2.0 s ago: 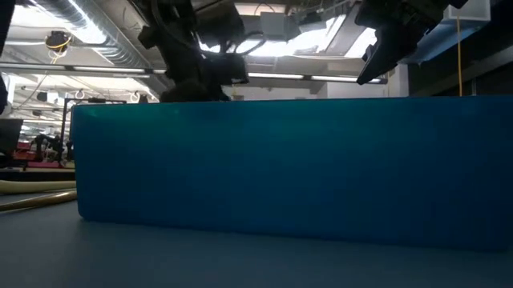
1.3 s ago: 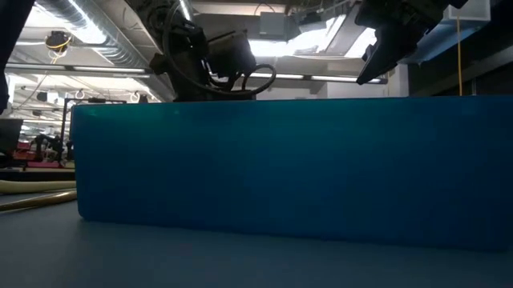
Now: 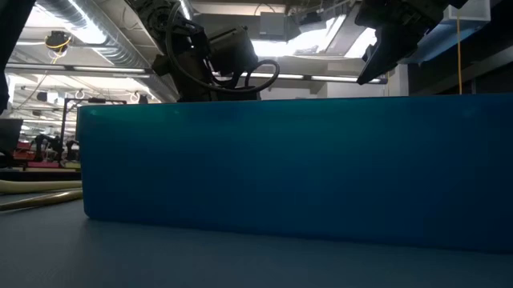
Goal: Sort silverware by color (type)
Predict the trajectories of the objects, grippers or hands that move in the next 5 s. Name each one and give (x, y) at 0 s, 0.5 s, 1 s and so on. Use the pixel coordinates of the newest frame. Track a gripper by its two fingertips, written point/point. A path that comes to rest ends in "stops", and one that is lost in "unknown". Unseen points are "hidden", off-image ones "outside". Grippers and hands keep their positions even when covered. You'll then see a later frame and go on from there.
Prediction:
robot's left gripper: (241, 179)/(237, 182) (241, 178)/(237, 181) (248, 141)/(245, 143) (247, 90)/(247, 90) (243, 76)/(242, 75) (243, 76)/(242, 75) (243, 76)/(242, 75) (243, 76)/(242, 75) (243, 76)/(243, 75) (243, 76)/(242, 75) (236, 72)/(236, 71)
robot's right gripper: (363, 78)/(359, 82) (379, 60)/(371, 67) (449, 45)/(429, 55) (511, 83)/(481, 87) outside/(487, 147) outside/(490, 169) (511, 198)/(485, 194) outside/(488, 210) (511, 215)/(499, 213) (509, 215)/(501, 214) (494, 194)/(486, 193)

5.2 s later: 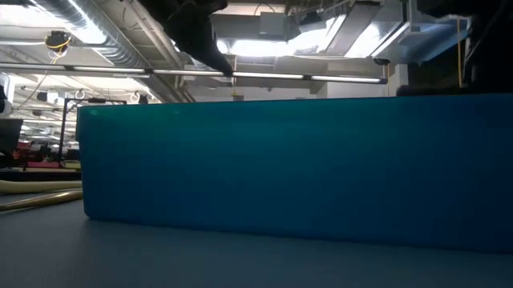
cream plastic knife: hidden hidden (373, 63) (298, 59) (259, 79) (244, 101) hidden hidden hidden hidden hidden
robot's left gripper: (232, 73)/(231, 71) (219, 71)/(217, 70) (192, 84)/(189, 82) (168, 96)/(166, 94) (166, 97)/(165, 94) (167, 96)/(166, 94) (157, 100)/(156, 98) (126, 105)/(128, 103) (95, 121)/(98, 120) (70, 135)/(74, 135) (35, 145)/(42, 143)
robot's right gripper: (493, 179)/(485, 178) (467, 129)/(459, 128) (373, 77)/(369, 77) (294, 64)/(292, 64) (260, 81)/(260, 81) (257, 138)/(256, 137) (258, 160)/(258, 160) (258, 171)/(257, 170) (259, 184)/(258, 183) stops

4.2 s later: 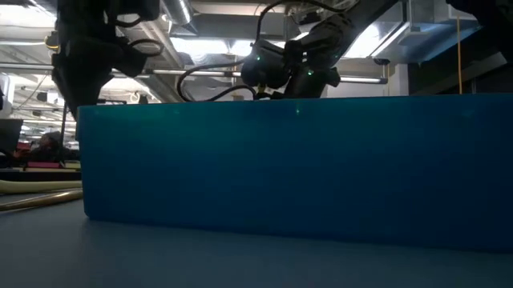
robot's left gripper: (83, 127)/(86, 126) (66, 141)/(70, 140) (3, 144)/(12, 142) (35, 143)/(45, 140) (47, 144)/(57, 142) (55, 164)/(64, 165) (56, 185)/(66, 184) (59, 186)/(68, 185) (55, 189)/(64, 189) (52, 195)/(60, 196) (54, 195)/(57, 196)
robot's right gripper: (258, 185)/(258, 184) (258, 185)/(257, 183) (258, 186)/(257, 183) (258, 186)/(257, 183) (258, 186)/(257, 183) (258, 186)/(257, 183) (258, 185)/(257, 182) (258, 185)/(257, 182) (258, 185)/(257, 182) (259, 184)/(258, 181) (257, 152)/(256, 151)

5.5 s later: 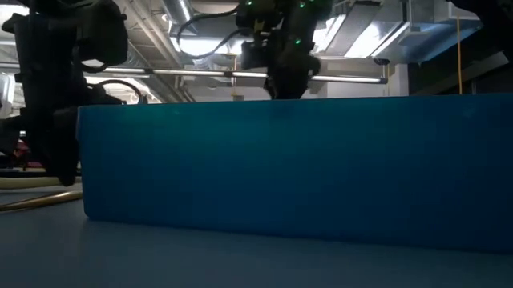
blue plastic bin: (303, 170) (303, 170) (303, 170) (303, 170) (303, 170) (303, 170) (303, 170) (303, 170) (303, 170) (303, 170) (278, 162)
cream utensil with curved handle: (43, 182) hidden hidden hidden hidden (204, 94) hidden hidden hidden hidden hidden
robot's left gripper: (65, 184)/(68, 185) (78, 179)/(82, 179) (108, 163)/(112, 163) (162, 115)/(164, 115) (214, 84)/(216, 84) (227, 78)/(228, 77) (256, 93)/(256, 92) (257, 140)/(257, 140) (249, 158)/(249, 158) (249, 158)/(249, 158) (250, 173)/(250, 174)
robot's right gripper: (278, 123)/(275, 124) (309, 79)/(305, 82) (339, 49)/(335, 53) (358, 48)/(353, 52) (387, 69)/(381, 71) (403, 96)/(399, 96) (403, 104)/(400, 104) stops

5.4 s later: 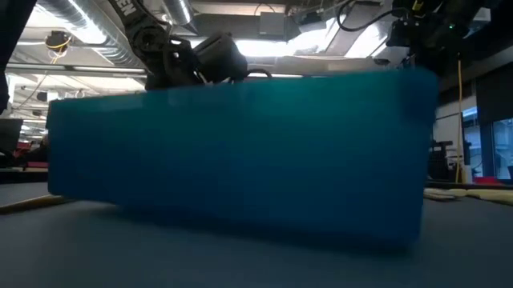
blue plastic bin: (253, 154) (256, 159) (259, 163) stops
robot's left gripper: (250, 184)/(250, 185) (251, 183)/(251, 184) (258, 177)/(260, 178) (261, 172)/(264, 172) (288, 140)/(292, 138) (290, 134)/(294, 131) stops
robot's right gripper: (402, 100)/(398, 102) (402, 100)/(398, 102) (401, 100)/(397, 101) (401, 100)/(397, 101) (401, 100)/(397, 101) (421, 107)/(422, 110) (426, 119)/(429, 121) (444, 139)/(447, 140) (487, 178)/(491, 178) (484, 180)/(488, 179) (503, 196)/(506, 193)

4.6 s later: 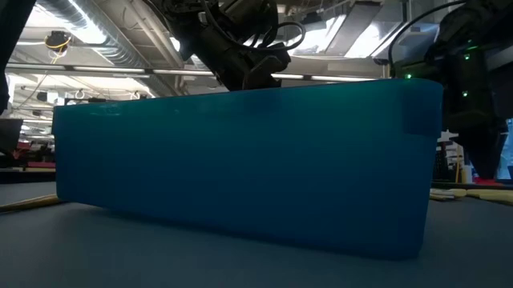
pale yellow utensil: (487, 194) (487, 194) (487, 194) (486, 188) (485, 180) (484, 173) hidden hidden hidden hidden hidden
robot's left gripper: (290, 132)/(294, 129) (290, 132)/(294, 129) (290, 132)/(294, 129) (290, 132)/(294, 129) (289, 132)/(294, 129) (278, 112)/(281, 108) (243, 84)/(245, 79) (203, 79)/(204, 72) (164, 87)/(165, 79) (148, 80)/(151, 70) (136, 73)/(139, 61)
robot's right gripper: (485, 181)/(489, 181) (504, 198)/(507, 195) (489, 202)/(492, 199) (489, 202)/(491, 200) (489, 200)/(490, 200) (479, 182)/(480, 181) (454, 145)/(455, 145) (405, 111)/(406, 111) (365, 101)/(365, 102) (334, 116)/(334, 116) (311, 123)/(311, 122)

